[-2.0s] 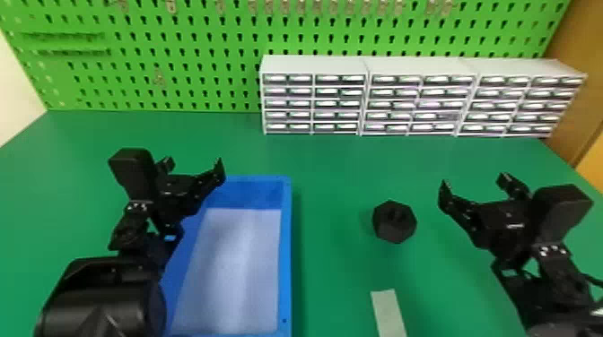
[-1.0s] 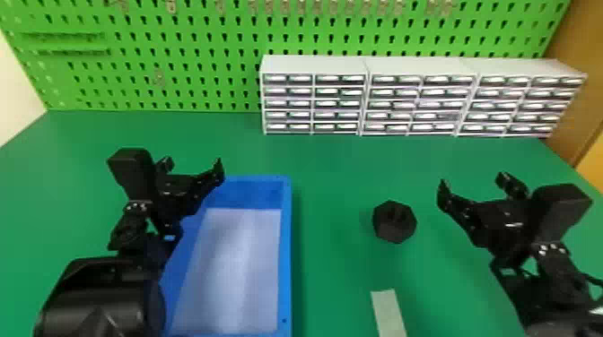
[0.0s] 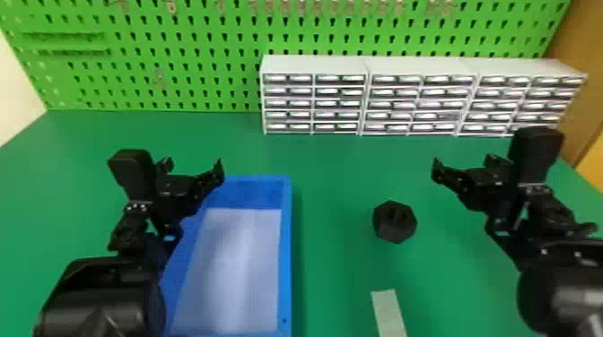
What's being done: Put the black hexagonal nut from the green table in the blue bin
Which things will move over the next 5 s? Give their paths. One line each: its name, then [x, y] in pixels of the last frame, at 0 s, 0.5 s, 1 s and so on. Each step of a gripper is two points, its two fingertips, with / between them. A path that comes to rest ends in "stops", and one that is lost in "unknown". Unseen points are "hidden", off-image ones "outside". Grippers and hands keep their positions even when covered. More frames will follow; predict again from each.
robot's right gripper: [436, 160]/[484, 157] [439, 158]/[485, 156] [439, 148]/[482, 149] [420, 146]/[459, 149] [407, 155]/[444, 159] [399, 170]/[435, 174] [401, 192]/[439, 195] [399, 206]/[436, 210] [399, 211]/[435, 215] [399, 215]/[435, 220] [399, 220]/[432, 225]

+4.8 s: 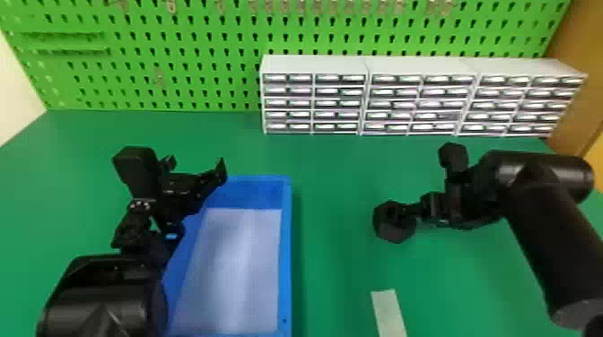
black hexagonal nut: [395, 222] [398, 221] [399, 219] [397, 201] [390, 168] [383, 133] [382, 124] [374, 122] [351, 123] [309, 128] [267, 155]
robot's right gripper: [399, 217]/[435, 223] [403, 222]/[422, 225] [405, 223]/[416, 225] [401, 202]/[412, 203] [394, 167]/[405, 168] [386, 131]/[398, 131] [386, 118]/[398, 117] [385, 118]/[397, 117] [357, 116]/[369, 113] [312, 121]/[324, 118] [268, 149]/[279, 145]

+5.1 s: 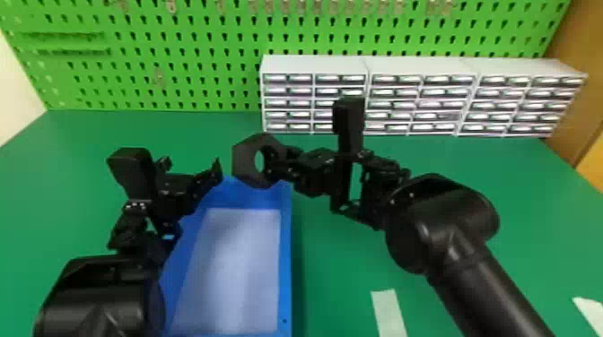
black hexagonal nut: [259, 161] [246, 176] [238, 203] [230, 231] [227, 225] [225, 219] stops
robot's left gripper: [169, 158]/[216, 159] [162, 155]/[210, 156] [157, 153]/[205, 154] [155, 154]/[203, 155] [156, 154]/[204, 155] [157, 155]/[204, 156] [155, 157]/[202, 157] stops
robot's right gripper: [261, 156]/[272, 151] [248, 170]/[259, 166] [239, 186]/[250, 181] [232, 196]/[253, 185] [239, 190]/[276, 173] [276, 156]/[314, 143] [330, 136]/[369, 128] [373, 131]/[414, 126] [422, 131]/[469, 129] [451, 141]/[505, 137] [461, 164]/[518, 162]

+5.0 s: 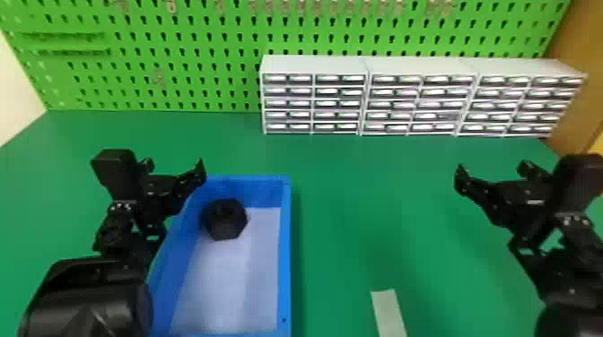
robot's right gripper: [461, 164]/[518, 162] [459, 171]/[516, 169] [453, 169]/[510, 166] [452, 169]/[509, 166] [450, 169]/[507, 165] [448, 169]/[505, 166] [449, 170]/[505, 167] stops

